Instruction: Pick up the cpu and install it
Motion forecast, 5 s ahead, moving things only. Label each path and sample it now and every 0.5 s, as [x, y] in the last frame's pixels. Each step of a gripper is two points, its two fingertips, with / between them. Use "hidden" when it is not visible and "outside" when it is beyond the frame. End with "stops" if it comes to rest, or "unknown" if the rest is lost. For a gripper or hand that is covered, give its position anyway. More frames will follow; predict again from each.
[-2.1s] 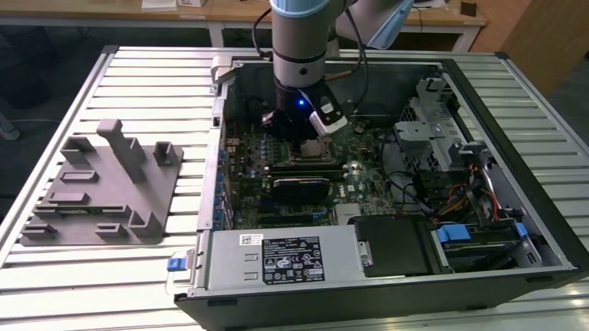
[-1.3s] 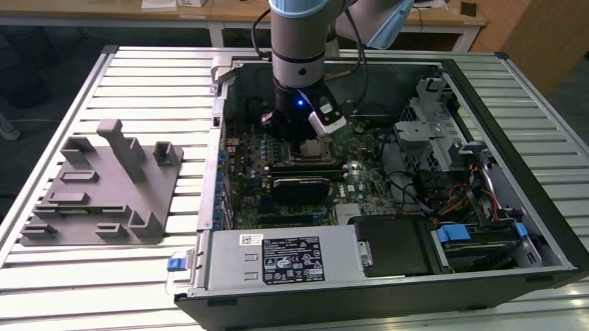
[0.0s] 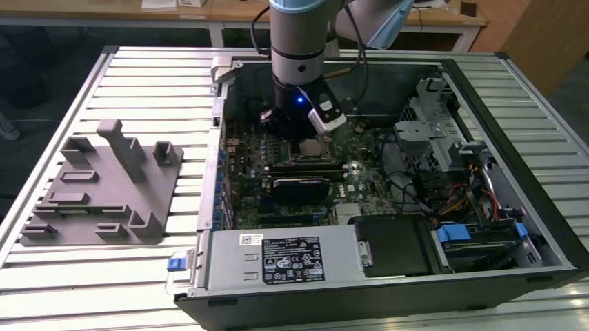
gripper: [294, 150]/[294, 150] [295, 146]/[294, 146] [295, 142]/[295, 143] [296, 142]/[296, 142] [303, 142]/[303, 142] [311, 142]/[311, 142] [314, 142]/[313, 142] [314, 142]/[313, 142] [314, 142]/[313, 142] [313, 142]/[313, 142] [307, 142]/[306, 142]

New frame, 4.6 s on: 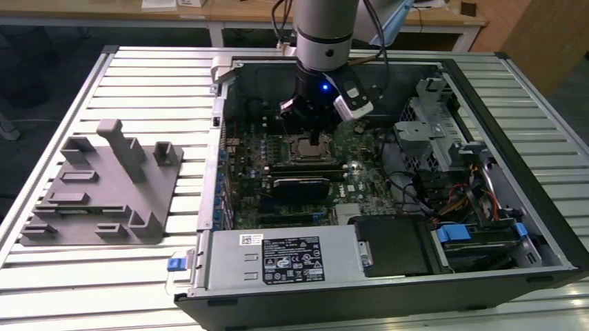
gripper: [312, 142]/[312, 142] [305, 142]/[305, 142] [297, 142]/[297, 142] [290, 142]/[290, 142] [290, 140]/[289, 140] [290, 135]/[290, 135] [290, 130]/[290, 130] [290, 130]/[290, 130] [290, 130]/[289, 130] [284, 130]/[283, 130] [278, 130]/[277, 130]

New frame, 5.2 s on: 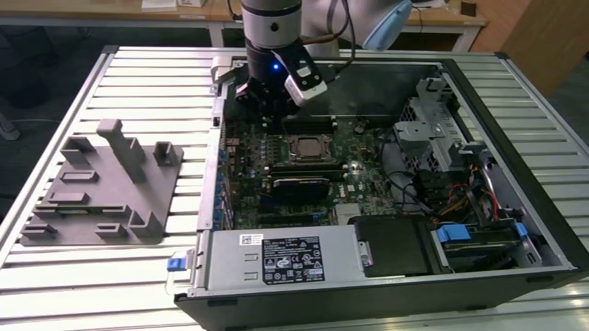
metal CPU socket lever: [283, 127] [283, 127] [283, 127] [283, 127] [283, 127] [283, 127] [283, 127] [283, 127] [283, 126] [287, 126] [297, 125]
gripper: [276, 129]/[276, 129] [276, 125]/[275, 125] [275, 124]/[274, 124] [272, 121]/[272, 121] [270, 119]/[270, 119] [270, 119]/[270, 119] [270, 121]/[270, 121] [270, 119]/[270, 119] [270, 118]/[270, 118] [278, 118]/[277, 118] [289, 118]/[289, 118]

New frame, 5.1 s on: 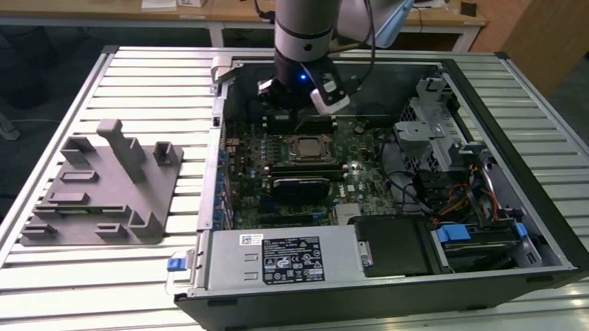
gripper: [292, 118]/[291, 118] [296, 117]/[296, 118] [297, 118]/[297, 118] [300, 120]/[300, 120] [303, 122]/[302, 122] [303, 125]/[303, 125] [305, 127]/[304, 127] [306, 128]/[306, 128] stops

